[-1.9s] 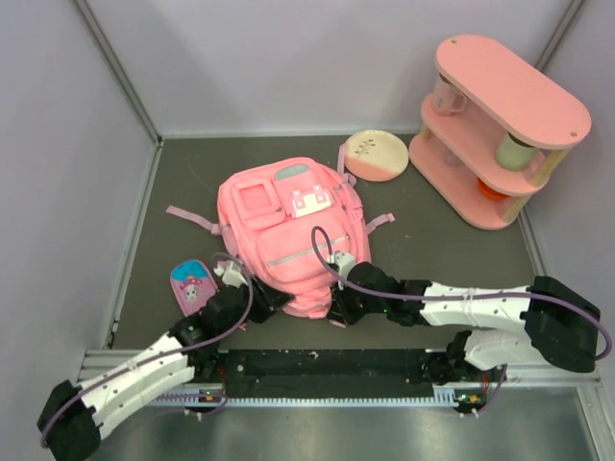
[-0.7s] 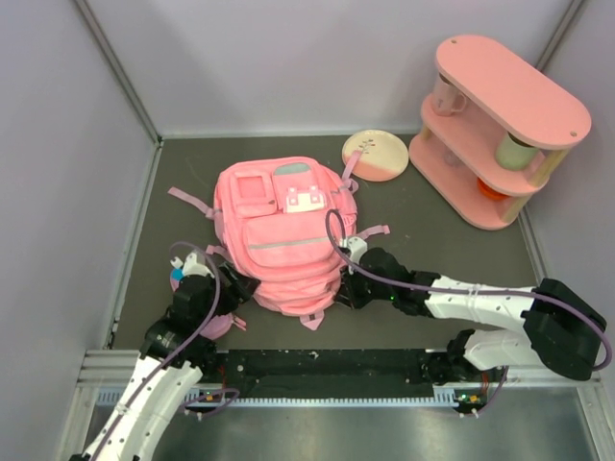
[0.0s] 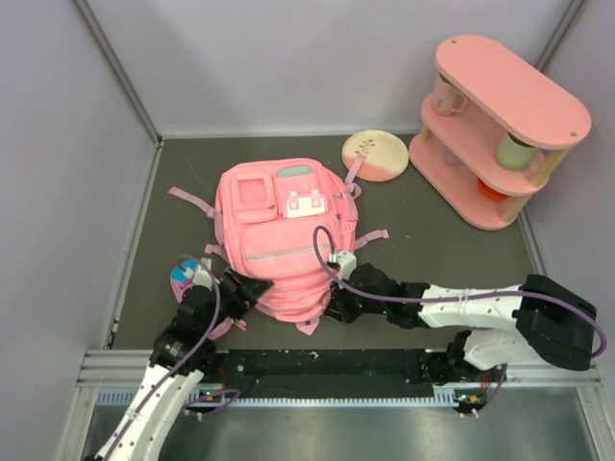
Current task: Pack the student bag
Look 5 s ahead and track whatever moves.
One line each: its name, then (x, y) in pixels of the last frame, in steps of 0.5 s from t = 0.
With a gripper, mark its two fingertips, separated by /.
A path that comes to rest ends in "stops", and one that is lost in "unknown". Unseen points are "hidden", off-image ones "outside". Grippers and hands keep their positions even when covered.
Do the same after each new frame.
pink backpack: (285, 235) (293, 229) (299, 224) (302, 222) (302, 222) (302, 222) (304, 220) (300, 222) stops
robot's left gripper: (260, 297)/(271, 283) (267, 280)/(267, 280) (228, 258)/(250, 246) (243, 277)/(259, 265) (243, 283)/(259, 269) (251, 294)/(268, 282) (270, 286)/(270, 286) (260, 283)/(260, 283) (252, 285)/(252, 285) stops
robot's right gripper: (325, 312)/(325, 312) (314, 313)/(314, 313) (280, 300)/(280, 300) (282, 295)/(282, 295) (287, 298)/(287, 298) (287, 297)/(288, 297) (295, 300)/(295, 300) (316, 290)/(316, 290) (354, 276)/(355, 276) (369, 261)/(369, 261) (374, 258)/(383, 259)

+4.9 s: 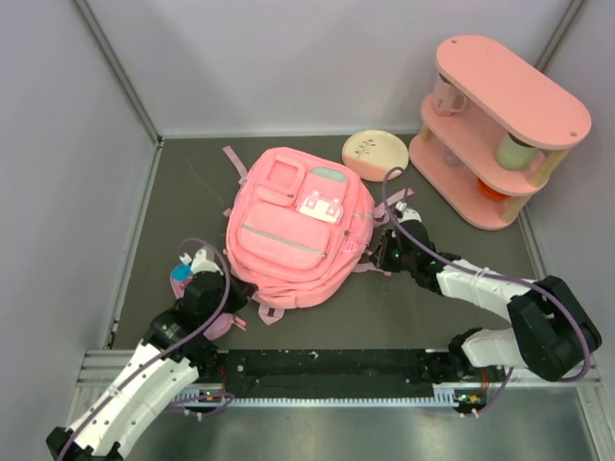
robot's left gripper: (254, 286)/(254, 286) (273, 294)/(273, 294) (279, 284)/(282, 284) (235, 272)/(235, 272) (238, 271)/(238, 271) (241, 271)/(241, 271) stops
robot's right gripper: (372, 257)/(376, 258) (380, 250)/(400, 255) (374, 233)/(392, 236) (350, 213)/(363, 208) (340, 242)/(349, 234) (339, 244)/(347, 237) (337, 239)/(347, 230) (337, 242)/(343, 236) (338, 246)/(344, 240) stops

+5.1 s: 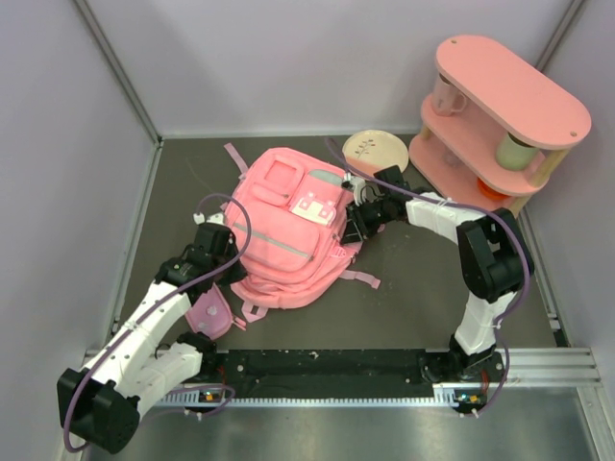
robot's left gripper: (246, 272)/(246, 272) (246, 272)/(246, 272) (247, 273)/(247, 273) (247, 274)/(247, 274) (250, 273)/(250, 273) (255, 273)/(255, 273) (263, 275)/(263, 275) (268, 276)/(270, 275) (233, 281)/(256, 268) (236, 278)/(243, 275) (256, 280)/(256, 280)
robot's right gripper: (340, 244)/(342, 242) (338, 243)/(340, 241) (337, 246)/(341, 243) (340, 244)/(340, 244) (337, 250)/(337, 250) (329, 268)/(329, 268) (318, 290)/(318, 289) (306, 293)/(307, 293) (299, 292)/(299, 292) (299, 292)/(300, 292) (293, 294)/(293, 294)

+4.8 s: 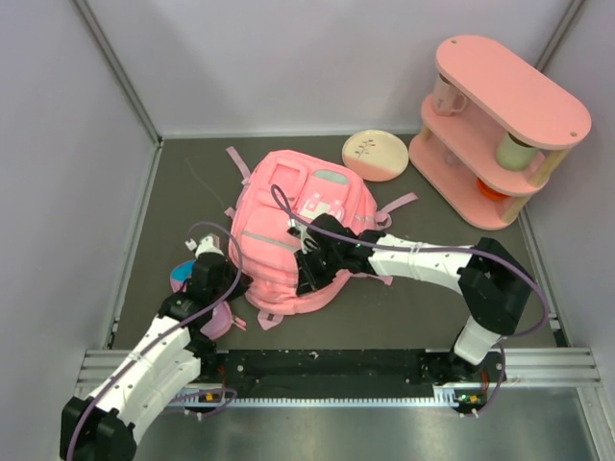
pink backpack: (302, 231) (307, 231) (307, 231) (309, 231) (311, 231) (315, 231) (317, 234) stops
robot's left gripper: (251, 279)/(251, 279) (262, 279)/(262, 279) (250, 283)/(265, 276) (230, 268)/(251, 258) (236, 256)/(250, 247) (254, 248)/(254, 248) (255, 251)/(255, 251) (251, 250)/(251, 250) (247, 255)/(251, 253) (238, 254)/(250, 248) (263, 280)/(275, 276)
robot's right gripper: (297, 294)/(298, 294) (282, 291)/(282, 291) (274, 288)/(274, 288) (280, 291)/(281, 291) (286, 291)/(286, 291) (283, 288)/(283, 288) (268, 292)/(269, 292) (256, 285)/(256, 285) (249, 285)/(260, 280) (294, 267)/(312, 261) (316, 258)/(334, 256)

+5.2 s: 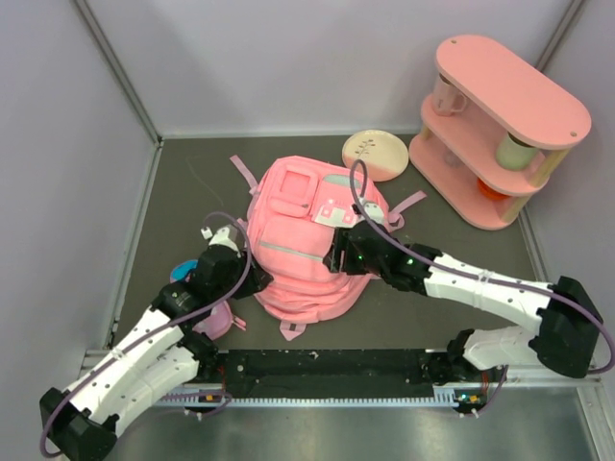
robot's left gripper: (258, 282)/(271, 277) (260, 286)/(273, 282) (261, 288)/(273, 284) (260, 288)/(272, 284) (260, 289)/(271, 285) (260, 288)/(271, 284) (260, 288)/(271, 284) (242, 284)/(262, 277) (243, 279)/(253, 276) (251, 279)/(262, 276) (257, 265)/(270, 261)
robot's right gripper: (325, 259)/(344, 259) (336, 266)/(352, 271) (336, 270)/(352, 275) (332, 271)/(348, 276) (332, 271)/(343, 275) (331, 265)/(343, 270) (326, 268)/(332, 272) (330, 257)/(330, 257) (337, 254)/(337, 254) stops

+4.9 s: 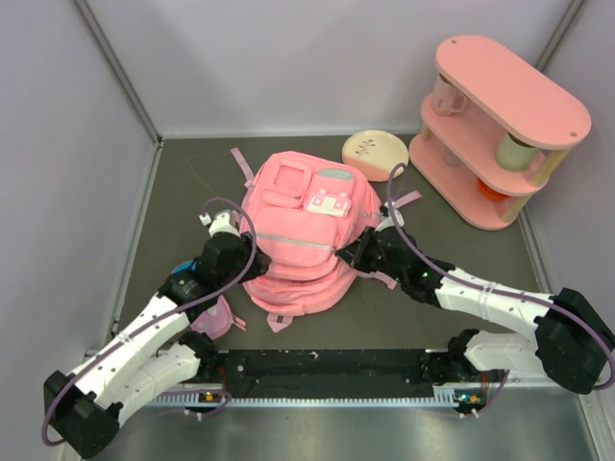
pink backpack: (308, 232) (308, 232) (308, 232) (308, 232) (309, 232) (309, 232) (308, 232) (309, 232) (319, 230) stops
robot's left gripper: (256, 263)/(269, 259) (257, 273)/(269, 269) (252, 280)/(266, 275) (255, 279)/(262, 276) (253, 278)/(258, 276) (252, 273)/(252, 273) (256, 272)/(256, 272) (264, 273)/(264, 273) (263, 262)/(263, 262) (253, 251)/(258, 251) (205, 257)/(236, 244)
robot's right gripper: (338, 252)/(338, 252) (338, 251)/(338, 251) (338, 251)/(338, 251) (338, 250)/(338, 250) (338, 250)/(338, 250) (339, 246)/(339, 246) (325, 247)/(331, 250) (304, 256)/(310, 263) (326, 253)/(327, 253) (329, 254)/(329, 254) (319, 247)/(325, 251)

